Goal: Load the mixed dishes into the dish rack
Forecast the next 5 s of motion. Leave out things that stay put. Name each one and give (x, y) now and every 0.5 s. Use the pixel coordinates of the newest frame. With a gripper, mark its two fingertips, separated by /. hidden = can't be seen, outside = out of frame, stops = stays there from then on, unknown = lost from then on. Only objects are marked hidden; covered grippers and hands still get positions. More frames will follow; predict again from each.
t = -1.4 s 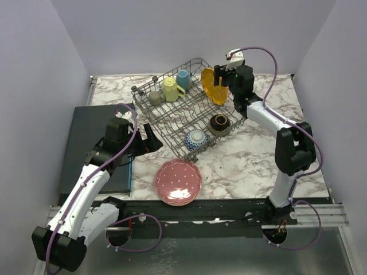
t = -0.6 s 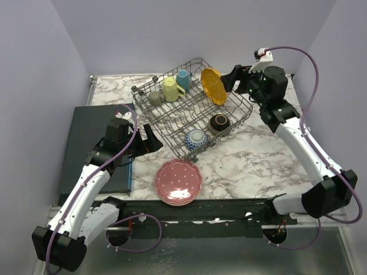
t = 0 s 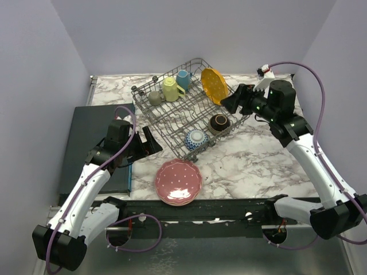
robot's left gripper: (146, 154)/(162, 148) (151, 164)/(166, 157) (151, 171)/(165, 164) (150, 179)/(161, 173) (153, 180)/(161, 176) (157, 179)/(161, 177) (155, 178)/(161, 174) (154, 178)/(158, 176) (156, 179)/(157, 178) (159, 177)/(160, 177) (162, 177)/(163, 177)
robot's right gripper: (222, 101)/(235, 100) (217, 122)/(228, 121) (203, 145)/(211, 143) (201, 152)/(209, 150) (201, 153)/(208, 151) (201, 156)/(208, 154) (201, 158)/(208, 156) (200, 158)/(207, 157) (200, 159)/(207, 157) (201, 167)/(208, 166) (200, 174)/(207, 173)

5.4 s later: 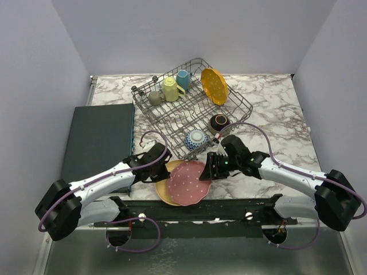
pink polka-dot plate: (189, 183) (191, 182) (193, 183) (196, 184) (200, 182) (204, 171) (208, 151) (210, 126) (207, 107) (206, 96) (206, 92)
robot's left gripper: (169, 177)/(169, 177) (172, 178)/(172, 178) (173, 178)/(174, 178) (168, 182)/(175, 179) (162, 179)/(172, 176) (160, 170)/(171, 168) (158, 163)/(169, 163) (153, 159)/(170, 160) (148, 156)/(169, 157) stops
robot's right gripper: (200, 179)/(206, 179) (198, 179)/(203, 180) (201, 180)/(204, 181) (205, 182)/(208, 182) (209, 179)/(212, 179) (213, 168)/(216, 168) (216, 148)/(220, 147) (217, 122)/(222, 120) (212, 103)/(217, 100) (210, 91)/(214, 88) (210, 89)/(213, 87)

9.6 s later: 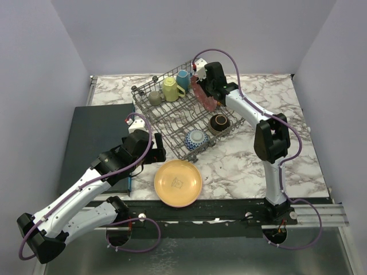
robot's left gripper: (143, 153)/(164, 151) (143, 153)/(164, 151) (143, 153)/(164, 151) (143, 153)/(164, 151) (144, 153)/(164, 151) (144, 153)/(165, 151) (144, 154)/(165, 152) (145, 155)/(166, 153) (149, 161)/(169, 158) (149, 174)/(166, 169) (151, 181)/(163, 176)
robot's right gripper: (207, 89)/(210, 87) (208, 86)/(215, 81) (207, 84)/(217, 78) (206, 80)/(218, 73) (205, 72)/(219, 65) (208, 68)/(223, 63) (213, 91)/(229, 88) (216, 111)/(231, 109) (210, 140)/(222, 136) (205, 157)/(215, 154) (205, 160)/(215, 156)

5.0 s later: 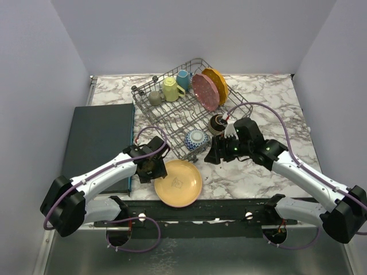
pale yellow round plate: (178, 183) (179, 182) (181, 181) (182, 180) (183, 181) (186, 187) (188, 189) (189, 188) (192, 184) (194, 181) (194, 180)
robot's left gripper: (151, 181)/(163, 176) (155, 180)/(161, 179) (159, 181)/(160, 181) (159, 181)/(159, 180) (161, 183)/(161, 182) (164, 188)/(165, 188) (165, 190)/(165, 190) (165, 189)/(166, 189) (167, 187)/(167, 187) (170, 183)/(171, 182) (169, 181)/(170, 181)
robot's right gripper: (205, 160)/(215, 156) (205, 161)/(216, 157) (206, 162)/(216, 159) (206, 164)/(216, 161) (206, 165)/(216, 163) (206, 165)/(216, 163) (207, 171)/(217, 169) (208, 176)/(218, 174) (206, 180)/(214, 179) (203, 180)/(209, 180) (202, 179)/(207, 179)

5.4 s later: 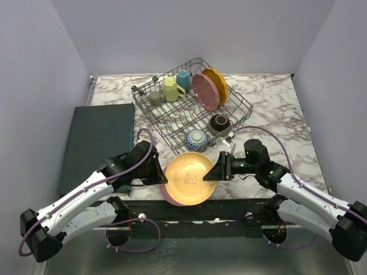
pale yellow round plate: (191, 178) (190, 176) (190, 169) (193, 153) (197, 131) (199, 114) (198, 103) (194, 97) hidden hidden hidden
robot's left gripper: (166, 181)/(167, 181) (165, 180)/(166, 180) (160, 174)/(172, 172) (156, 160)/(173, 158) (151, 152)/(169, 151) (148, 154)/(166, 154) (146, 153)/(165, 153) stops
robot's right gripper: (204, 178)/(207, 179) (204, 177)/(206, 178) (206, 169)/(207, 169) (210, 151)/(211, 151) (214, 132)/(216, 132) (214, 111)/(217, 110) (213, 100)/(215, 100) (206, 92)/(208, 91) (199, 85)/(201, 83) (200, 80)/(202, 79) (203, 84)/(205, 83)

